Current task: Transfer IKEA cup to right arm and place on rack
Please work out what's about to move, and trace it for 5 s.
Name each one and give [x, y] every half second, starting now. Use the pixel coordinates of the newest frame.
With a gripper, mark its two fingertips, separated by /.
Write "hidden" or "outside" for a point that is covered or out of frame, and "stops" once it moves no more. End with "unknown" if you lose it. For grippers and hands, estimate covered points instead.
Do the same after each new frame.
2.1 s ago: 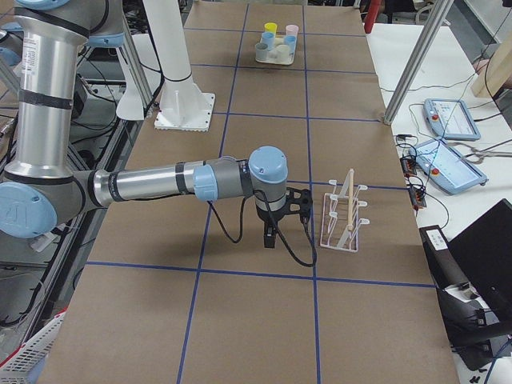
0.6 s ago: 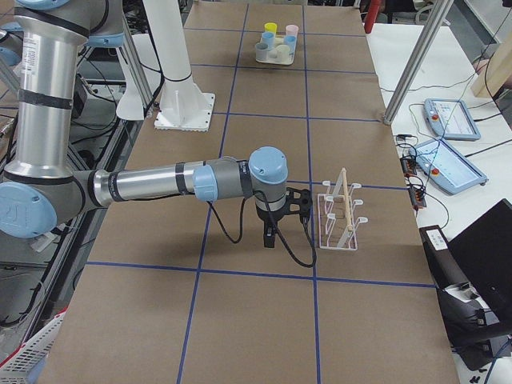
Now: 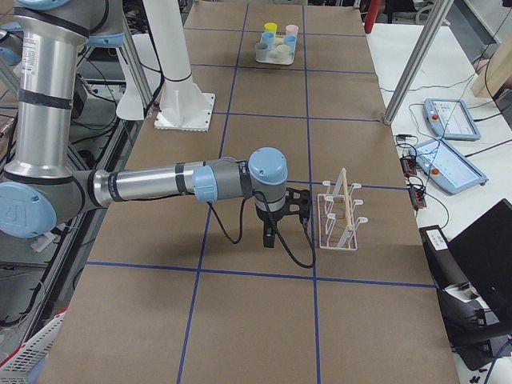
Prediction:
yellow cup: [270, 30] [270, 30] [270, 30] [270, 30] [270, 30] [270, 30] [270, 30] [270, 30] [274, 26] [283, 17] [286, 24]
robot's left gripper: outside/[289, 2] outside/[289, 2] [287, 4]/[286, 10] [278, 9]/[275, 15] [273, 15]/[271, 21] [270, 21]/[268, 26] [270, 24]/[268, 28] [270, 27]/[270, 27] [274, 21]/[274, 21] [281, 11]/[281, 11] [290, 12]/[290, 12]
robot's right gripper: [273, 216]/[271, 243] [272, 212]/[269, 239] [272, 210]/[271, 237] [273, 205]/[273, 232] [272, 205]/[272, 231] [270, 204]/[271, 230] [270, 204]/[270, 230] [270, 204]/[270, 230] [270, 204]/[271, 229] [273, 195]/[274, 221] [281, 169]/[282, 193]

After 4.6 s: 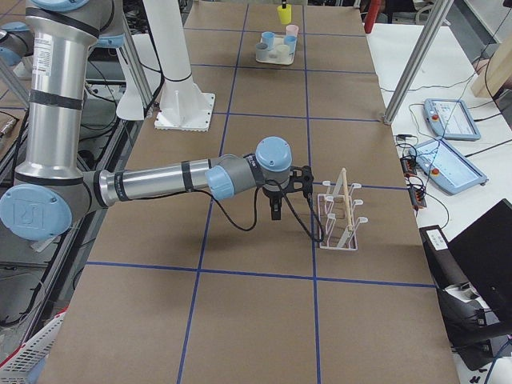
yellow cup: [285, 14] [286, 26] [287, 39] [290, 46] [293, 47] [297, 49] [292, 39] [288, 36] [285, 35] [282, 33] [280, 33]
robot's left gripper: [283, 10]/[283, 10] [291, 15]/[291, 16] [290, 34]/[290, 34] [284, 45]/[284, 45] [289, 50]/[289, 50] [291, 49]/[291, 49] [286, 39]/[286, 39] [279, 38]/[279, 38] [275, 35]/[275, 35] stops
robot's right gripper: [275, 190]/[276, 215] [283, 161]/[283, 185] [290, 135]/[288, 159] [300, 106]/[296, 130] [299, 80]/[294, 103] [291, 63]/[288, 86] [286, 46]/[284, 70] [281, 32]/[280, 56] [280, 28]/[279, 51] stops

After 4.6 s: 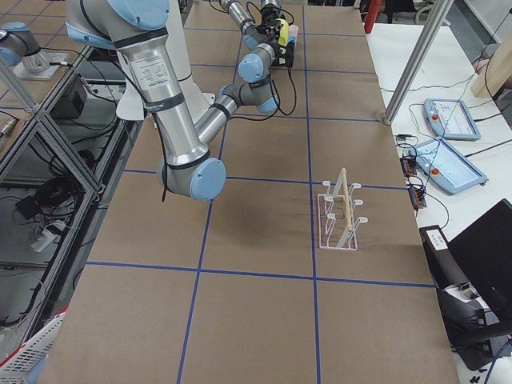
yellow cup: [281, 33] [280, 33] [280, 33] [279, 33] [279, 32] [278, 32] [283, 50] [288, 68] [289, 75] [295, 82] [311, 100]
robot's left gripper: [271, 35]/[271, 35] [270, 35]/[271, 35] [270, 35]/[270, 35] [269, 35]/[270, 35] [267, 36]/[272, 34] [265, 40]/[282, 29] [282, 45]/[293, 32] [306, 33]/[313, 25] [310, 19]/[311, 21] [304, 15]/[302, 22] [300, 17]/[299, 24]
robot's right gripper: [281, 26]/[281, 49] [281, 26]/[281, 49] [280, 25]/[280, 48] [280, 26]/[279, 47] [280, 27]/[279, 44] [279, 28]/[279, 45] [284, 44]/[285, 61] [288, 66]/[288, 83] [288, 71]/[288, 88] [289, 75]/[289, 91] [304, 90]/[305, 108]

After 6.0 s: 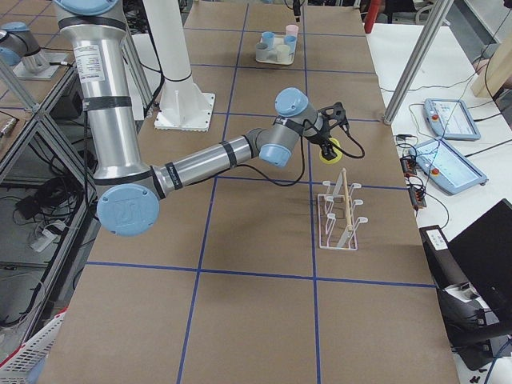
yellow cup: [330, 150] [327, 163] [324, 176] [324, 184] [326, 187] [324, 189] stops
pink cup: [292, 32] [292, 32] [292, 32] [292, 32] [292, 32] [292, 32] [292, 32] [292, 33] [294, 29] [296, 25] [298, 21]
robot's left gripper: [298, 18]/[297, 23] [298, 18]/[297, 23] [298, 18]/[297, 23] [298, 18]/[297, 23] [297, 19]/[297, 24] [295, 20]/[295, 26] [292, 23]/[293, 28] [291, 26]/[292, 31] [290, 30]/[291, 32] [290, 31]/[290, 31] [296, 20]/[296, 20]
robot's right gripper: [329, 143]/[334, 158] [321, 161]/[328, 175] [322, 167]/[329, 181] [323, 172]/[330, 187] [322, 175]/[329, 189] [321, 168]/[329, 184] [318, 157]/[326, 174] [314, 147]/[320, 165] [308, 137]/[313, 156] [307, 130]/[310, 149] [301, 121]/[303, 140]

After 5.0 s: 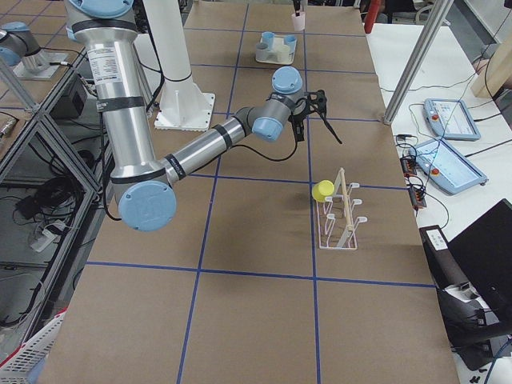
pink cup: [298, 21] [297, 25] [295, 30] [281, 36] [269, 41] [265, 38] [262, 36] [260, 34] [259, 34] [262, 35] [267, 37]
robot's left gripper: [297, 20]/[297, 20] [298, 16]/[298, 16] [292, 29]/[292, 28] [276, 48]/[276, 48] [265, 46]/[265, 45] [261, 42]/[261, 42] [256, 42]/[256, 41] [255, 42]/[255, 41] [254, 42]/[255, 41] [254, 42]/[255, 40] [256, 44]/[267, 29]
robot's right gripper: [300, 119]/[302, 139] [292, 100]/[293, 123] [286, 84]/[284, 107] [280, 70]/[276, 94] [271, 54]/[268, 77] [270, 39]/[265, 61] [267, 34]/[262, 55] [264, 31]/[260, 53] [264, 30]/[260, 50] [264, 31]/[260, 47] [269, 33]/[266, 48]

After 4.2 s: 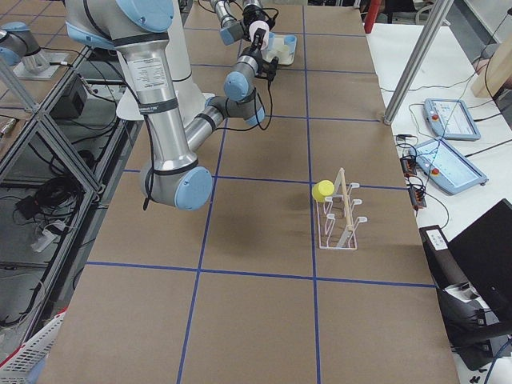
pink cup: [259, 34] [264, 36] [275, 50] [298, 90] [322, 129] [331, 163] [325, 191] [325, 196] [327, 198] stops
robot's left gripper: [254, 42]/[255, 41] [252, 44]/[258, 36] [264, 43]/[275, 27] [279, 46]/[286, 32] [289, 39]/[296, 30] [295, 36]/[299, 30] stops
robot's right gripper: [264, 30]/[260, 49] [264, 31]/[261, 46] [274, 42]/[272, 58] [299, 90]/[300, 107] [325, 121]/[327, 139] [332, 160]/[338, 177] [325, 183]/[332, 200] [327, 182]/[334, 198] [328, 183]/[335, 199] [327, 186]/[334, 201] [329, 188]/[336, 203]

